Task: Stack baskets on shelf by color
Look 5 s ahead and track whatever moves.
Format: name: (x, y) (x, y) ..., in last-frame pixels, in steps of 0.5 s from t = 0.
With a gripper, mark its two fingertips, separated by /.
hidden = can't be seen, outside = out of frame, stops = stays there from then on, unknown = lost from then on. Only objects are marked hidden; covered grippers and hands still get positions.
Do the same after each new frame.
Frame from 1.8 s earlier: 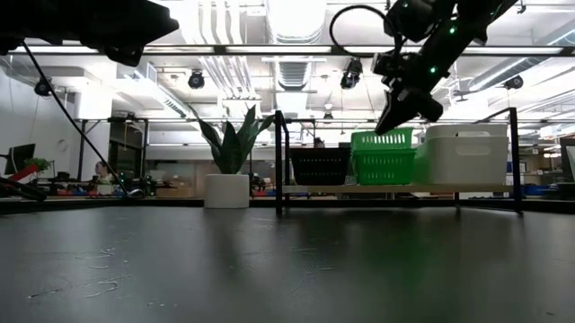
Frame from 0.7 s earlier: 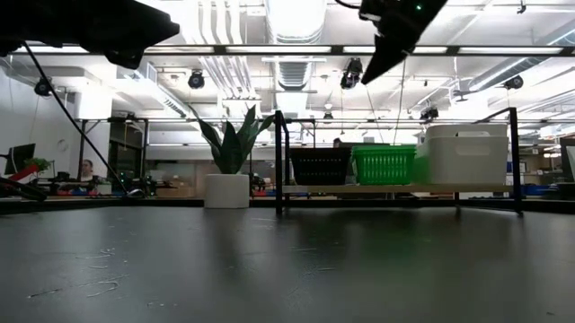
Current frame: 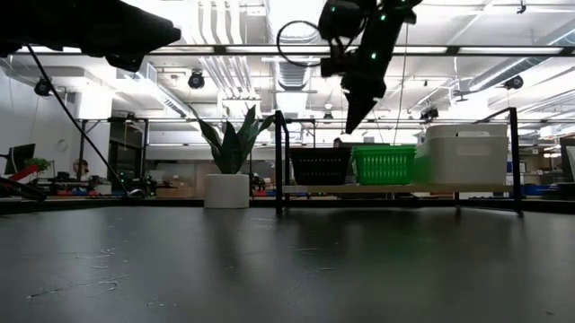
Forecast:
right gripper: (348, 134)/(348, 131) (364, 141)/(364, 138) (388, 148)/(388, 145) (378, 148)/(379, 146) (366, 149)/(367, 146) (364, 139)/(364, 136) (362, 104)/(363, 100) outside outside outside outside

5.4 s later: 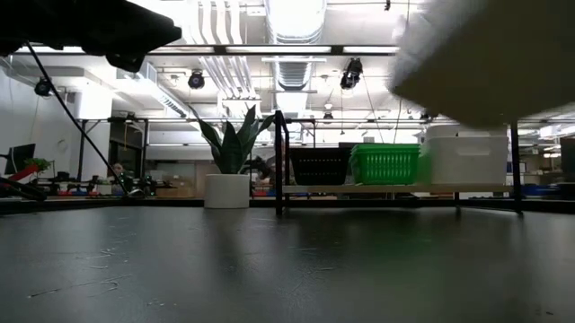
white plastic bin: (497, 47) (377, 38) (409, 68) (438, 96) (447, 107) (456, 118) (464, 127) (465, 132) (466, 137) stops
left gripper: (181, 30)/(181, 36) (181, 22)/(181, 27) (181, 15)/(181, 21) (181, 15)/(181, 20) (181, 13)/(181, 18) (181, 11)/(181, 16) (180, 12)/(180, 17) (173, 26)/(172, 31) (166, 39)/(165, 44) (148, 42)/(147, 46) (138, 53)/(139, 59)
right gripper: outside (383, 13)/(385, 11) (403, 50)/(405, 47) (439, 85)/(440, 81) (449, 97)/(449, 93) (459, 108)/(460, 105) (461, 108)/(462, 105) (431, 63)/(433, 61) (400, 18)/(403, 18) (402, 13)/(403, 15) (427, 12)/(428, 15)

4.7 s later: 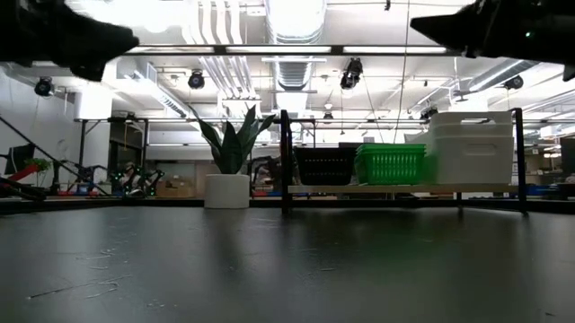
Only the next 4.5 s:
left gripper: (138, 39)/(137, 44) (137, 62)/(139, 69) (139, 66)/(141, 74) (141, 74)/(142, 81) (143, 81)/(143, 86) (144, 85)/(144, 90) stops
right gripper: (411, 22)/(411, 25) (438, 5)/(439, 9) (476, 0)/(480, 0) (458, 0)/(462, 0) (454, 27)/(456, 28) (444, 85)/(444, 90) stops

